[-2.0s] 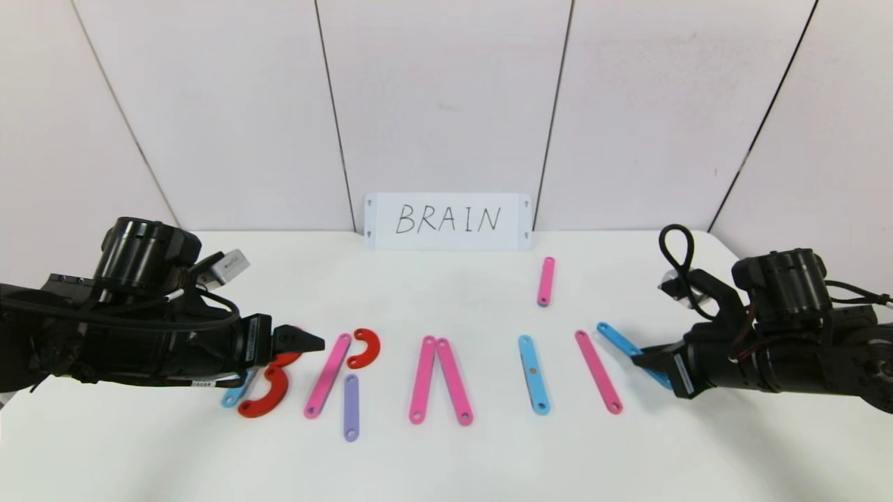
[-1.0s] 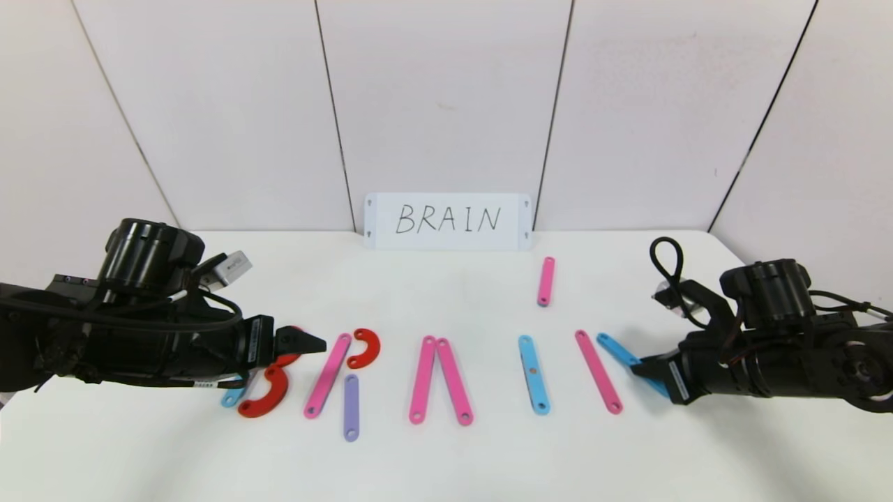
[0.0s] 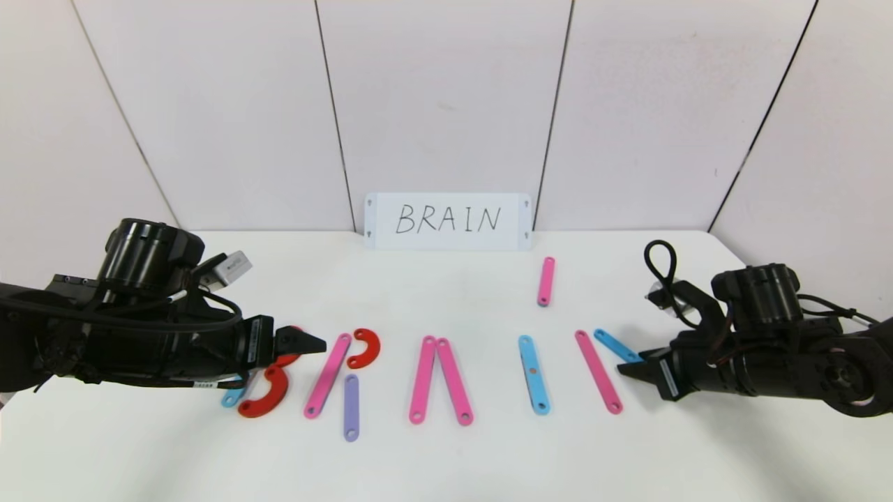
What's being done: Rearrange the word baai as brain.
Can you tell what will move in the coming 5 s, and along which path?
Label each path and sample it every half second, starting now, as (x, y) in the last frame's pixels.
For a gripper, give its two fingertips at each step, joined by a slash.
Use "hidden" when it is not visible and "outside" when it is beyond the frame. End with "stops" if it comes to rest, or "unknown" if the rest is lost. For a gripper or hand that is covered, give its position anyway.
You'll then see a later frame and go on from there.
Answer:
robot's right gripper: (624, 367)/(648, 356) (616, 366)/(661, 348) (606, 364)/(653, 352) (595, 366)/(642, 355) (592, 362)/(639, 351) (583, 342)/(629, 333) (578, 342)/(624, 333) (573, 347)/(618, 337) (570, 346)/(616, 335) (577, 344)/(629, 332) (580, 345)/(632, 334)

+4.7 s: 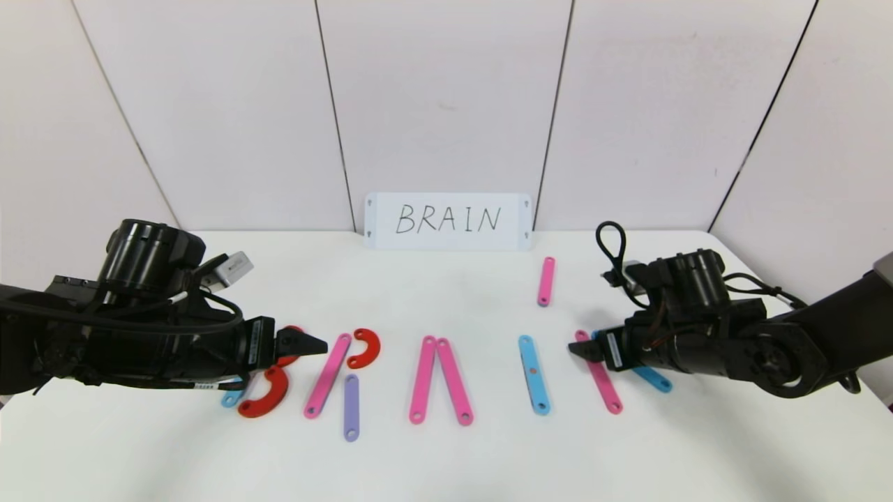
pink plastic strip: (546, 282) (546, 282) (546, 282) (546, 282) (546, 282) (546, 282) (546, 282) (548, 280) (571, 280) (614, 295) (651, 319)
robot's right gripper: (578, 345)/(629, 333) (583, 345)/(635, 334) (587, 343)/(640, 333) (590, 338)/(642, 329) (561, 297)/(614, 292) (534, 278)/(586, 278) (533, 283)/(570, 283) (547, 284)/(555, 284) (569, 281)/(577, 281) (638, 303)/(647, 303) (654, 320)/(663, 322)

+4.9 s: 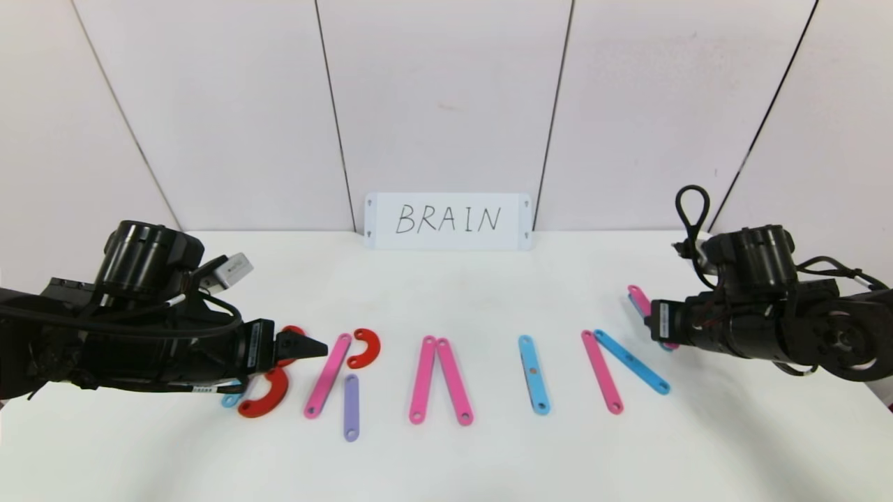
pink plastic strip: (652, 318) (647, 328) (643, 336) (646, 343) (651, 349) (655, 353) stops
robot's right gripper: (654, 321)/(663, 322) (648, 334)/(658, 335) (643, 344)/(651, 345) (647, 351)/(656, 352) (653, 358)/(662, 359) (658, 359)/(668, 360) (658, 359)/(667, 360) (657, 359)/(671, 361) (640, 354)/(692, 360) (636, 343)/(700, 350) (628, 334)/(691, 337)

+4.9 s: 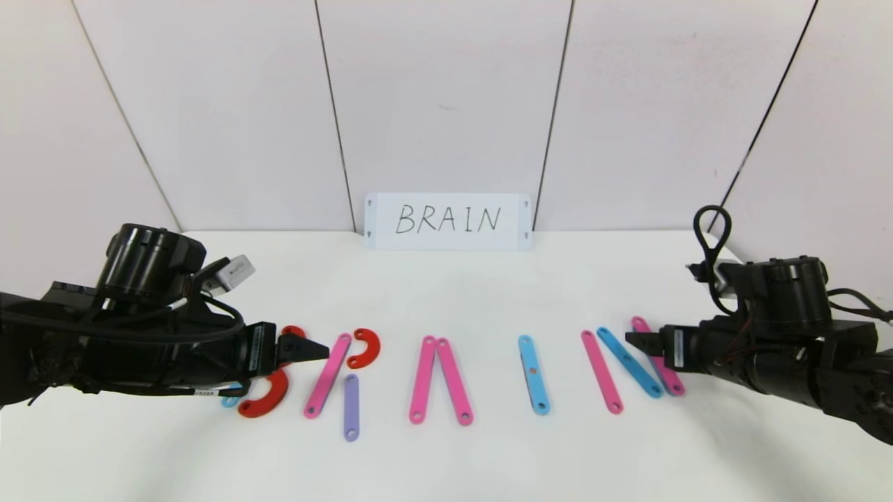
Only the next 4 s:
robot's left gripper: (267, 366)/(322, 354) (264, 351)/(319, 341) (241, 344)/(298, 345) (179, 344)/(243, 359) (26, 431)/(104, 480) outside outside outside outside
robot's right gripper: (633, 336)/(697, 340) (630, 326)/(693, 329) (640, 331)/(708, 331) (682, 330)/(759, 330) (810, 360)/outside outside outside outside outside

